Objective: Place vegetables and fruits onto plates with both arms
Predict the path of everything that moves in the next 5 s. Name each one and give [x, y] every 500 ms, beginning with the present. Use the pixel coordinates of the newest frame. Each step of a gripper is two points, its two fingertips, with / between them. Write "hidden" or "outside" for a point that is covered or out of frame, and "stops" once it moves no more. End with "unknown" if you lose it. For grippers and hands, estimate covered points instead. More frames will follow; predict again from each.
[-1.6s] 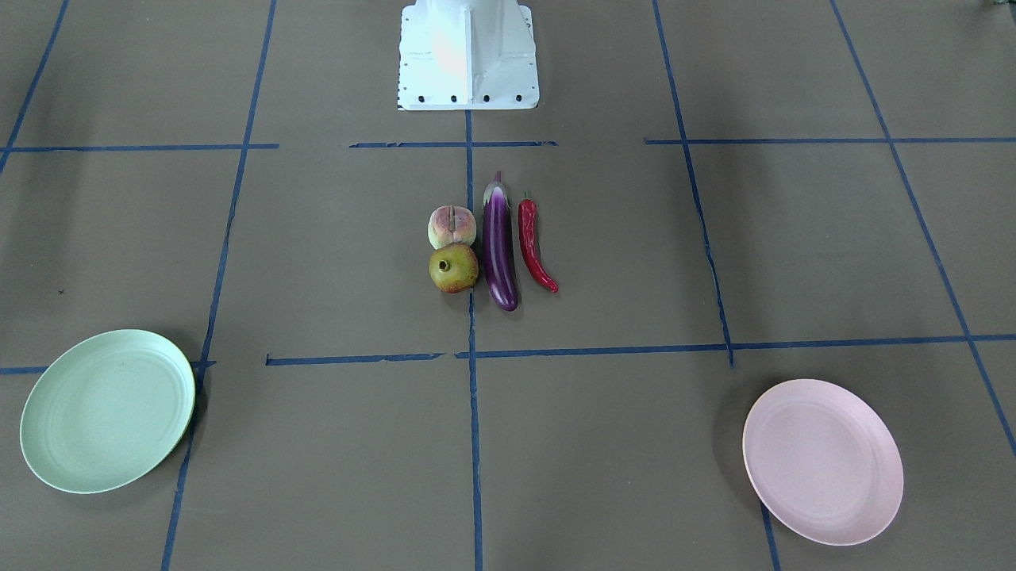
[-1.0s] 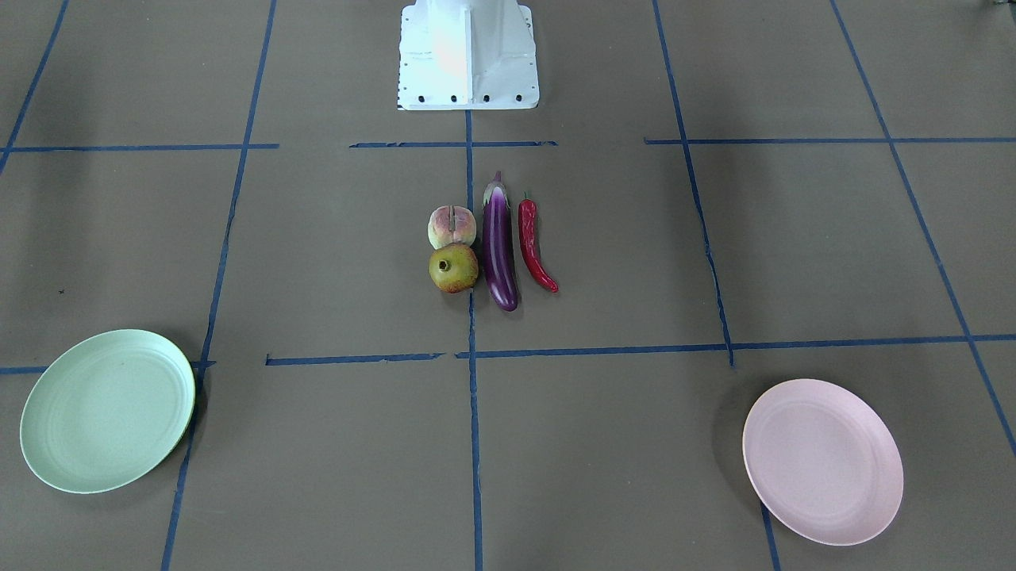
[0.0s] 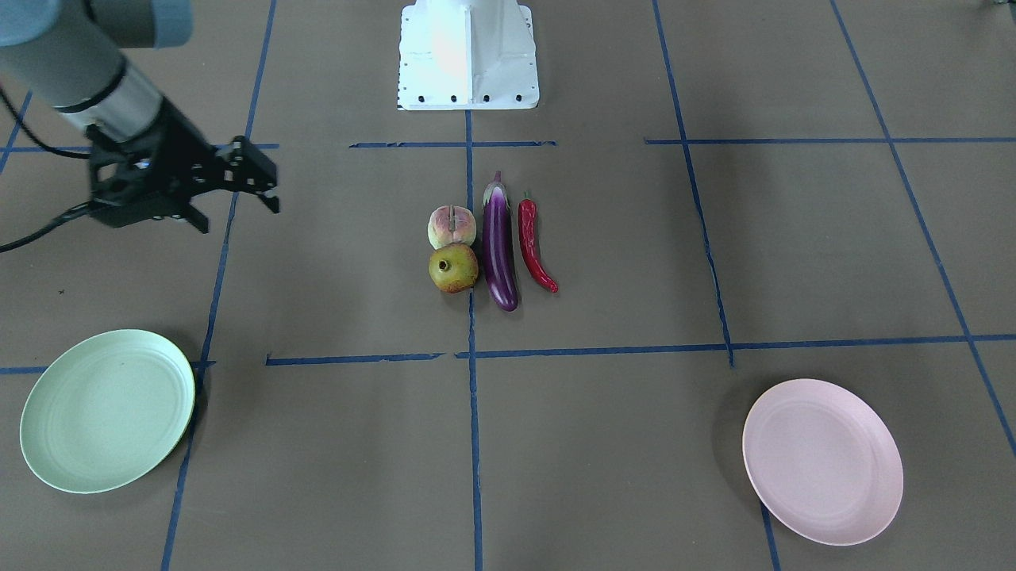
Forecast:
pink peach: [451, 228] [451, 228] [451, 228] [445, 228] [433, 227] [420, 226] [321, 272] [172, 345] [80, 389] stops
robot's right gripper: [278, 209]/[213, 228] [433, 204]/[374, 212] [488, 221]/[432, 222] [482, 228]/[428, 226] [477, 233]/[425, 230] [470, 224]/[423, 223] [350, 260]/[294, 264] [159, 359]/[99, 375] [112, 380]/[47, 400] [159, 368]/[86, 392] [360, 310]/[294, 325]

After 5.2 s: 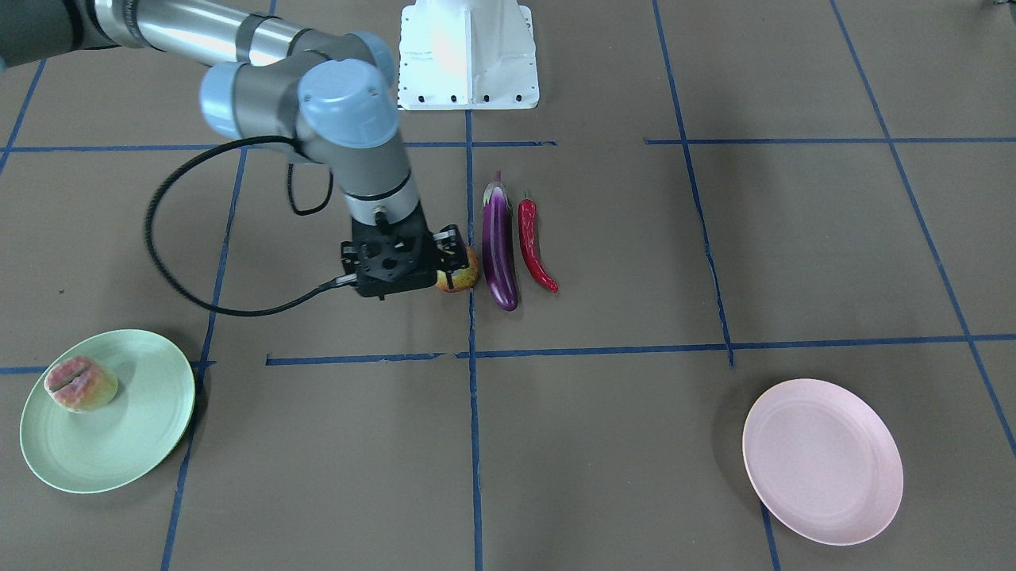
yellow-green pomegranate: [452, 268] [452, 268] [452, 268] [452, 270] [451, 273] [450, 276] [377, 306] [262, 350] [147, 394] [139, 397] [154, 390]
robot's right gripper: [444, 287]/[381, 298] [500, 269]/[441, 277] [486, 269]/[431, 282] [478, 266]/[424, 279] [479, 260]/[426, 273] [476, 262]/[429, 273] [420, 308]/[365, 323] [219, 376]/[155, 399] [151, 383]/[87, 409] [117, 395]/[40, 418] outside

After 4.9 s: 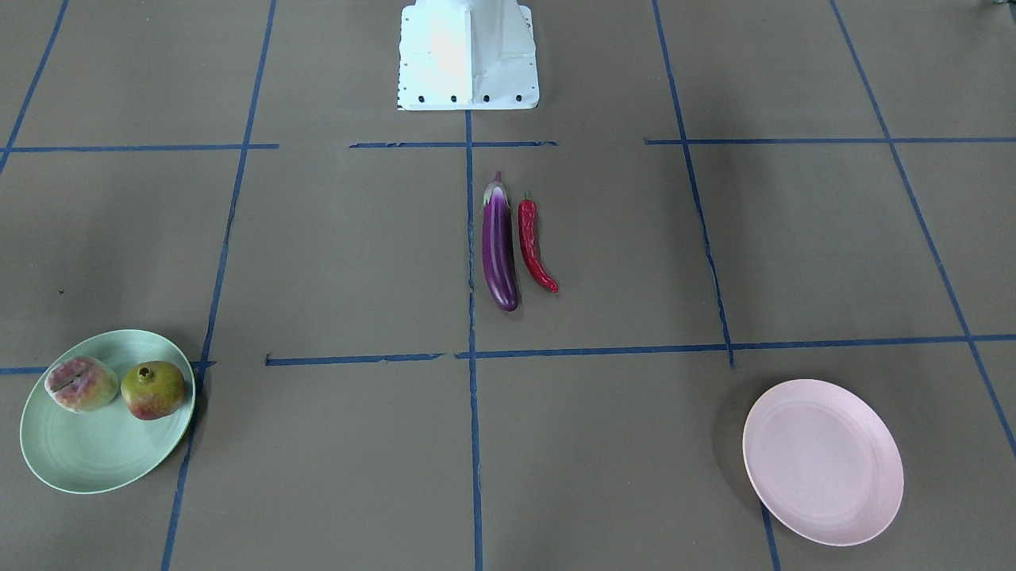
purple eggplant: [498, 246] [498, 246] [498, 246] [495, 245] [490, 245] [486, 244] [485, 243] [584, 301] [685, 369] [746, 426] [783, 460]
robot's left gripper: outside outside outside/[1003, 218] [783, 253]/[725, 242] [569, 243]/[514, 241] [503, 249]/[456, 251] [500, 251]/[468, 253] [539, 279]/[517, 281] [737, 393]/[712, 396] [811, 457]/[788, 459] [824, 429]/[760, 431]

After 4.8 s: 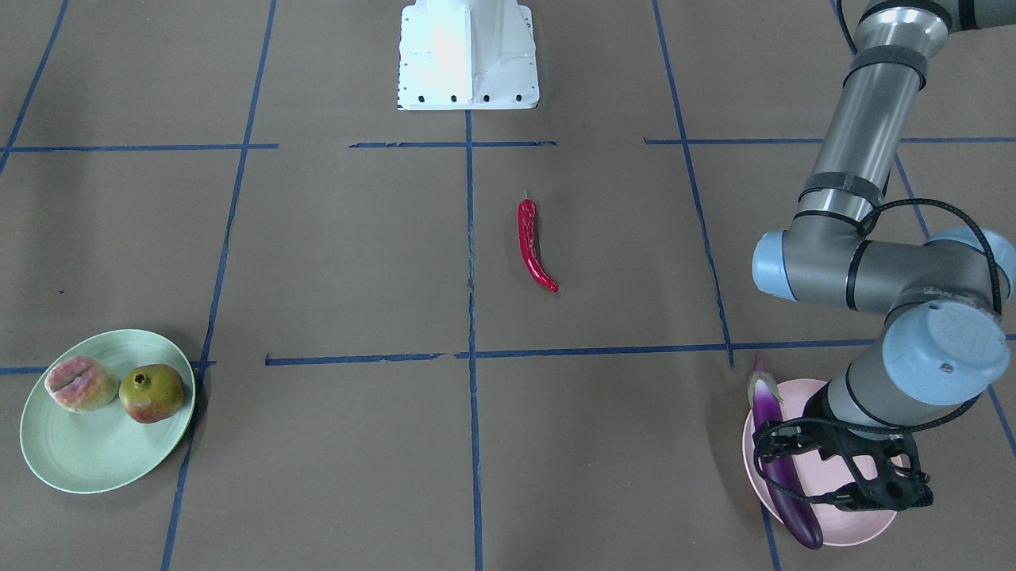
red chili pepper: [533, 246] [533, 246] [533, 246] [533, 246] [538, 249] [638, 318] [738, 386] [837, 454] [826, 462] [813, 465] [813, 465]
robot's left gripper: [819, 454]/[773, 456] [784, 362]/[719, 364] [612, 264]/[557, 269] [555, 232]/[508, 235] [543, 231]/[512, 233] [537, 235]/[525, 236] [644, 308]/[631, 309] [829, 418]/[814, 418] [867, 441]/[818, 440] [985, 417]/[910, 402] outside

